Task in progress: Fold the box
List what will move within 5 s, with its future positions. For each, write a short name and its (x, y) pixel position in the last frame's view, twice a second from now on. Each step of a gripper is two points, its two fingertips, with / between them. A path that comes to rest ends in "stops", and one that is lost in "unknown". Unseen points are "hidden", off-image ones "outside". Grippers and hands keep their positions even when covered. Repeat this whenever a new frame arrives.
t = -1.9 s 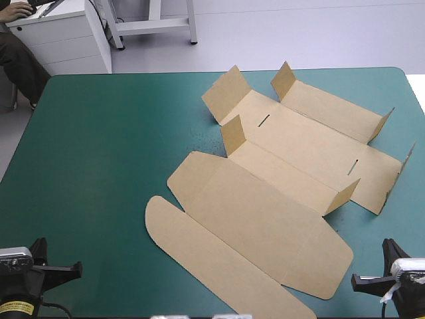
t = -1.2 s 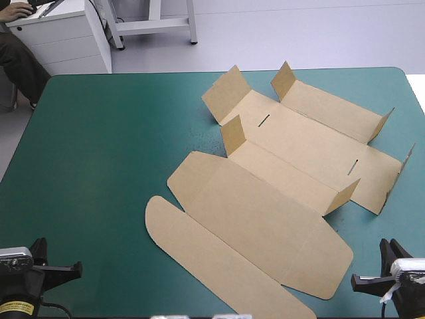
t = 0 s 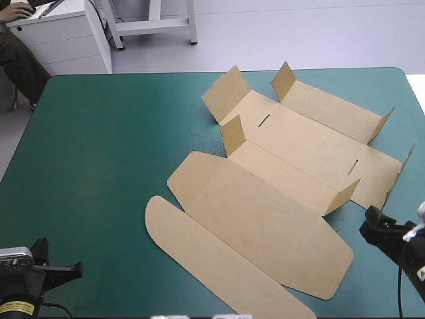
brown cardboard box: (274, 191) (274, 191) (274, 191) (272, 191) (264, 191) (250, 199) (223, 214) (219, 215) stops
left gripper: (40, 239)/(45, 238) (40, 239)/(45, 238) (40, 239)/(45, 238) (40, 239)/(45, 238) (39, 239)/(44, 238) (39, 239)/(44, 238) (39, 239)/(44, 238) (39, 239)/(44, 238) (38, 239)/(45, 238) (31, 240)/(51, 237) (18, 240)/(62, 233)
right gripper: (371, 207)/(404, 219) (353, 192)/(379, 206) (335, 184)/(359, 203) (336, 195)/(345, 201) (324, 181)/(327, 183) (284, 140)/(286, 142) (238, 140)/(239, 144) (222, 146)/(222, 149) (219, 147)/(226, 139) (219, 141)/(235, 126) (231, 123)/(260, 108)

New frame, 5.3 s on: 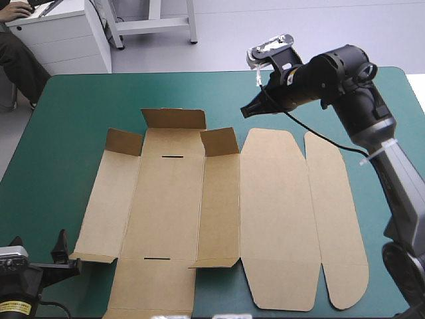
brown cardboard box: (219, 215) (219, 215) (219, 215) (223, 214) (232, 212) (241, 211) (242, 211) (243, 211) (244, 211) (243, 208) (241, 204)
left gripper: (18, 237)/(63, 229) (10, 192)/(54, 187) (34, 189)/(61, 183) (62, 194)/(75, 188) (94, 215)/(102, 210) (126, 235)/(129, 231) (134, 232)/(137, 228) (138, 232)/(141, 229) (135, 232)/(138, 230) (136, 212)/(138, 210) (143, 178)/(145, 177)
right gripper: (250, 112)/(285, 100) (296, 173)/(334, 159) (340, 210)/(378, 198) (368, 235)/(407, 224) (371, 239)/(409, 227) (373, 243)/(412, 230) (373, 243)/(412, 231) (373, 243)/(412, 231) (373, 243)/(412, 231) (372, 244)/(411, 232) (371, 246)/(409, 233)

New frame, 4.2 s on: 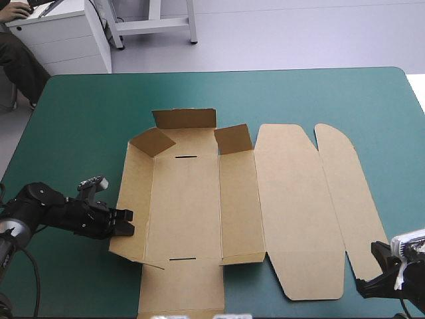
brown cardboard box: (244, 211) (242, 206) (240, 202) (239, 200) (239, 206) (240, 212) (242, 214) (244, 215) stops
left gripper: (131, 232)/(134, 229) (139, 198)/(141, 196) (146, 164)/(148, 163) (157, 137)/(158, 138) (177, 136)/(178, 138) (198, 135)/(199, 138) (204, 137)/(204, 140) (206, 139)/(206, 143) stops
right gripper: (373, 243)/(412, 231) (372, 245)/(410, 232) (370, 247)/(408, 234) (368, 248)/(407, 236) (367, 250)/(405, 237) (366, 251)/(404, 238) (359, 253)/(396, 242) (351, 256)/(386, 246) (345, 246)/(386, 240) (352, 185)/(393, 184) (341, 125)/(383, 123)

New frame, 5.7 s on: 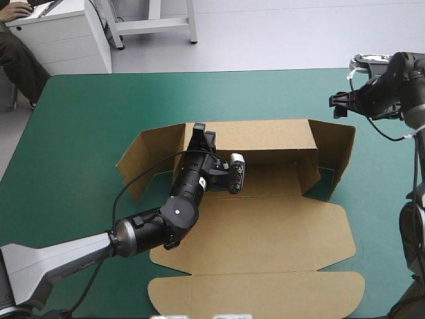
left gripper: (209, 142)/(209, 146) (207, 142)/(207, 146) (206, 141)/(206, 145) (205, 141)/(205, 145) (205, 141)/(205, 145) (205, 141)/(205, 145) (204, 140)/(204, 146) (203, 136)/(203, 149) (202, 133)/(201, 152) (209, 142)/(208, 164) (219, 170)/(215, 192)
right gripper: (336, 116)/(376, 114) (330, 131)/(360, 132) (325, 147)/(345, 150) (319, 162)/(329, 168) (302, 172)/(326, 158) (293, 173)/(326, 161) (282, 170)/(317, 159) (287, 169)/(311, 161) (291, 168)/(304, 163) (294, 159)/(302, 156) (294, 151)/(300, 148)

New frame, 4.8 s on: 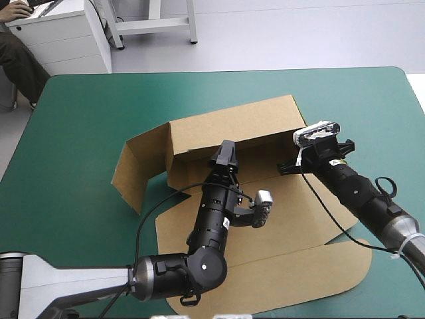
brown cardboard box: (244, 209) (240, 213) (237, 215) (236, 218) (234, 216) (236, 216) (241, 220) (246, 224) stops
left gripper: (218, 154)/(216, 177) (218, 196)/(210, 216) (191, 136)/(167, 126) (108, 135)/(103, 131) (73, 144)/(75, 141) (71, 149)/(72, 146) (71, 149)/(72, 145) (71, 148)/(72, 145) (70, 147)/(72, 144) stops
right gripper: (296, 150)/(302, 147) (290, 153)/(297, 150) (288, 154)/(295, 151) (285, 157)/(292, 153) (285, 152)/(292, 150) (286, 149)/(293, 147) (288, 148)/(295, 147) (290, 148)/(297, 147) (284, 142)/(316, 139) (288, 135)/(326, 132) (285, 149)/(317, 145)

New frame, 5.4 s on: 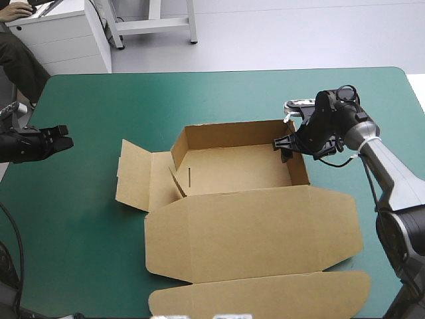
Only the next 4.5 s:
brown cardboard box: (246, 224) (247, 217) (248, 211) (242, 202) (232, 192) (225, 184) (242, 178) (261, 176) (257, 176) (249, 171)
left gripper: (72, 145)/(73, 142) (72, 147)/(73, 143) (72, 148)/(73, 145) (72, 150)/(73, 147) (73, 152)/(74, 148) (115, 142)/(116, 138) (157, 119)/(157, 114) (189, 106)/(189, 101) (195, 137)/(195, 132) (199, 132)/(199, 126)
right gripper: (283, 161)/(310, 156) (291, 155)/(310, 152) (300, 149)/(310, 147) (307, 143)/(314, 142) (314, 138)/(320, 137) (312, 132)/(319, 131) (313, 123)/(320, 122) (319, 117)/(326, 116) (317, 118)/(323, 116) (304, 116)/(310, 114)

